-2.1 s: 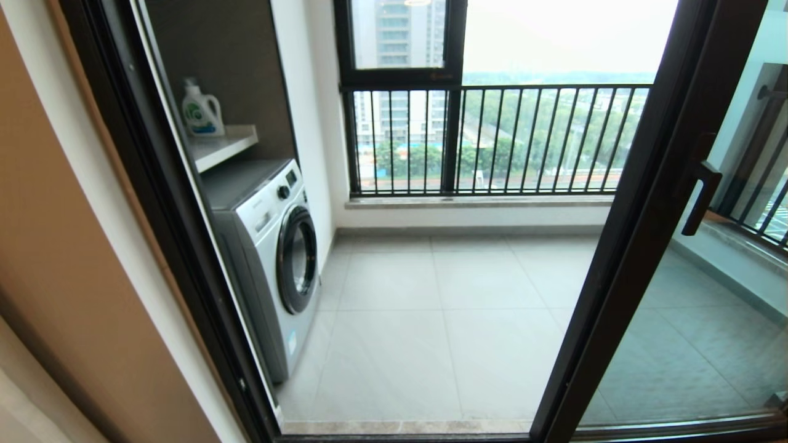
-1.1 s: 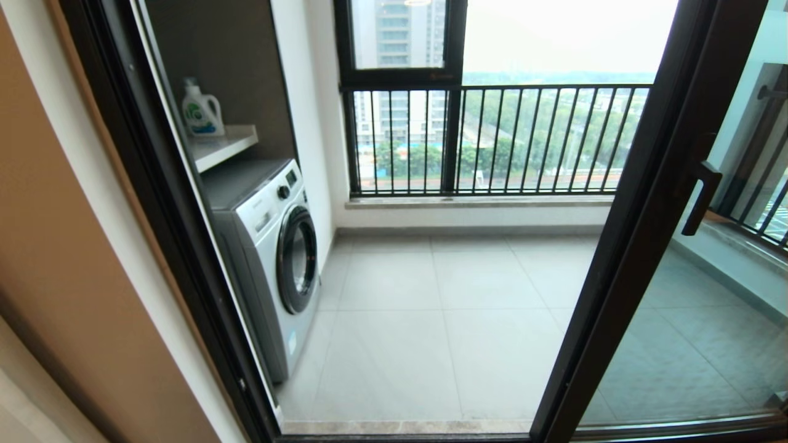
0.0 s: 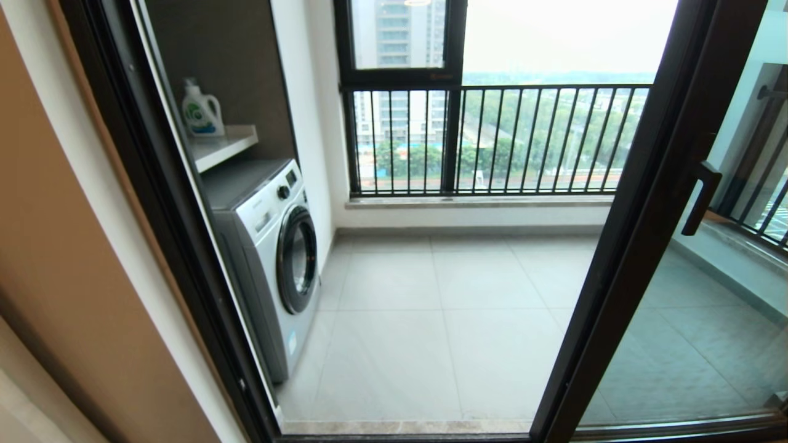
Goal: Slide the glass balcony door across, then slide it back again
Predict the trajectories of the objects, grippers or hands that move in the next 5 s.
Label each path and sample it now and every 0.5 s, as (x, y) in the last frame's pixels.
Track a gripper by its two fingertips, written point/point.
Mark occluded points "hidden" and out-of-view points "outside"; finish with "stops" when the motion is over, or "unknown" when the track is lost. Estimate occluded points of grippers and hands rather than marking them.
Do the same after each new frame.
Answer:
robot's right gripper: (787, 325)/outside (772, 197)/(775, 197) outside outside (734, 177)/(736, 177) (713, 172)/(715, 172) (704, 172)/(706, 172) (699, 179)/(700, 179) (678, 181)/(680, 182) (665, 181)/(667, 181) (648, 179)/(649, 179)

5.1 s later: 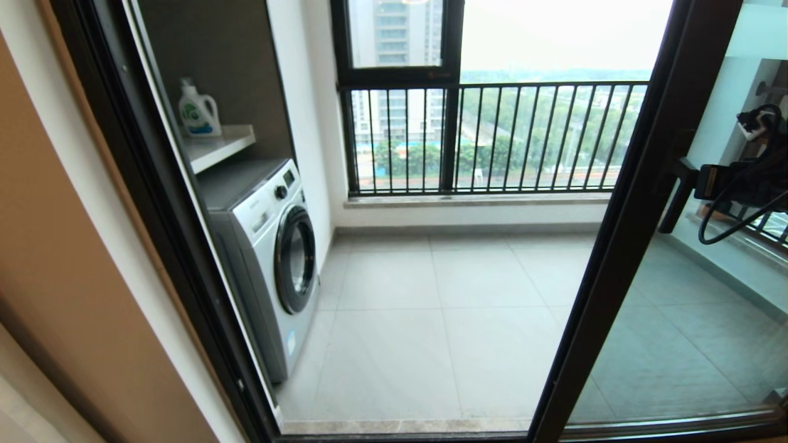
black-framed sliding glass door: (697, 239) (685, 237) (670, 234) (658, 232) (647, 229) (636, 227) (623, 224) (608, 221) (593, 218) (577, 214) (568, 211)
robot's right gripper: (643, 179)/(645, 179) (622, 182)/(624, 182) (600, 183)/(602, 183) (572, 186)/(574, 186) (548, 190)/(549, 189) (520, 192)/(522, 192) (488, 193)/(489, 193) (451, 191)/(453, 191) (413, 196)/(414, 196) (417, 201)/(418, 201) (525, 195)/(527, 194)

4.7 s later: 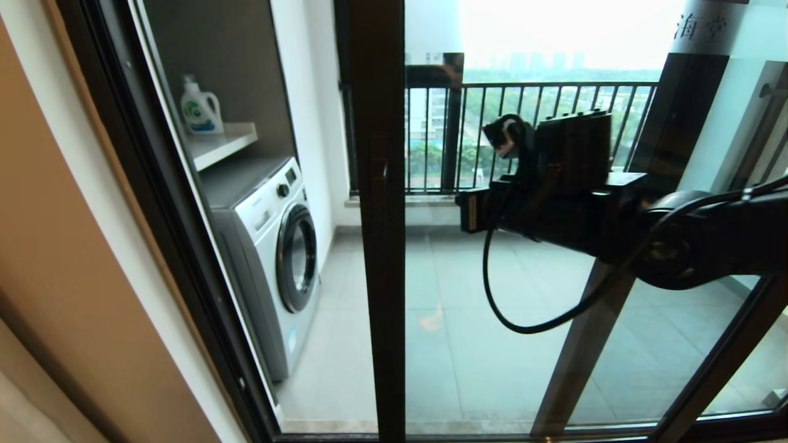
robot's right gripper: (451, 196)/(453, 195) (627, 187)/(629, 187) outside outside outside outside outside outside stops

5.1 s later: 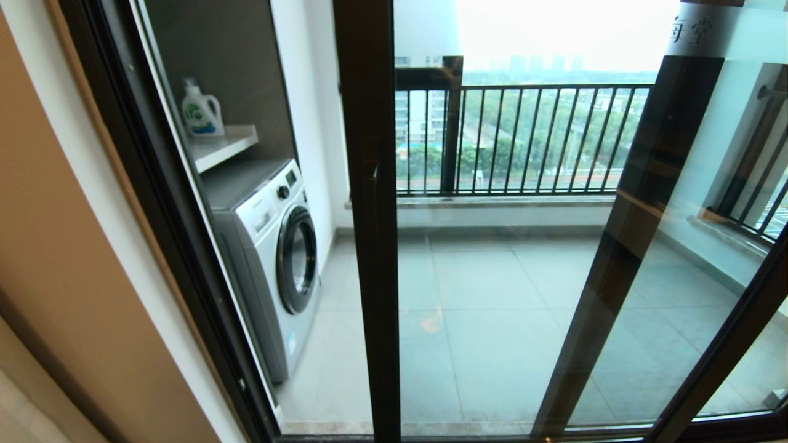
black-framed sliding glass door: (565, 210) (565, 210) (565, 210) (565, 210) (565, 210) (565, 210) (565, 210) (565, 210) (563, 210) (560, 209) (546, 207)
robot's left gripper: outside (83, 304)/(85, 305) (236, 180)/(238, 180) (333, 177)/(335, 177) (378, 190)/(380, 190) (415, 184)/(417, 184) (412, 191)/(414, 191) (395, 195)/(397, 195) (381, 195)/(382, 195) (364, 192)/(366, 192) (345, 186)/(347, 186)

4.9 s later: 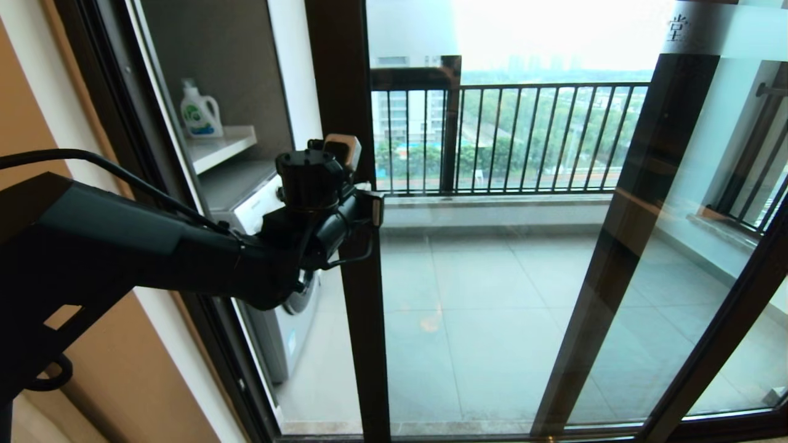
black-framed sliding glass door: (552, 208) (531, 203) (506, 201) (489, 199) (476, 198) (460, 198) (443, 197) (431, 197) (423, 197) stops
robot's left gripper: (350, 187)/(352, 187) (323, 189)/(325, 190) (293, 189)/(294, 189) (263, 194)/(265, 194) (239, 195)/(240, 195) (218, 196)/(220, 196) (198, 199)/(199, 199) (182, 198)/(184, 198) (166, 197)/(168, 197) (162, 198)/(163, 198) (164, 172)/(166, 172)

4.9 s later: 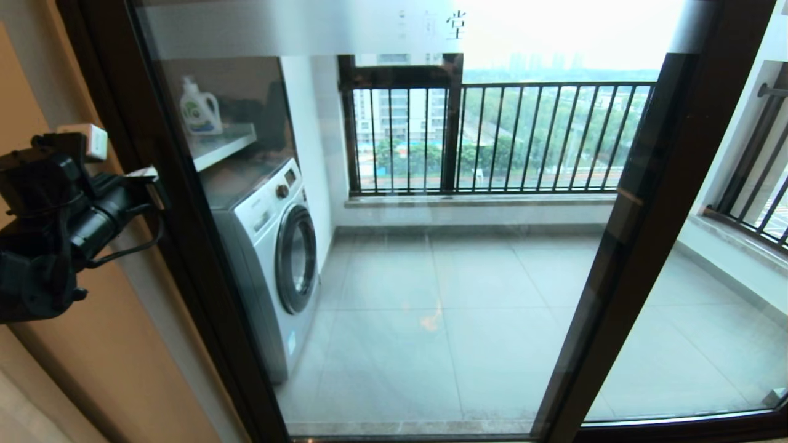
robot's left gripper: (163, 176)/(165, 176) (150, 164)/(153, 164) (123, 179)/(125, 179) (135, 203)/(136, 203) (142, 212)/(143, 212) (152, 220)/(153, 220) (174, 226)/(176, 226) (190, 218)/(191, 218) (197, 207)/(199, 207) (197, 191)/(199, 191) (197, 208)/(199, 208)

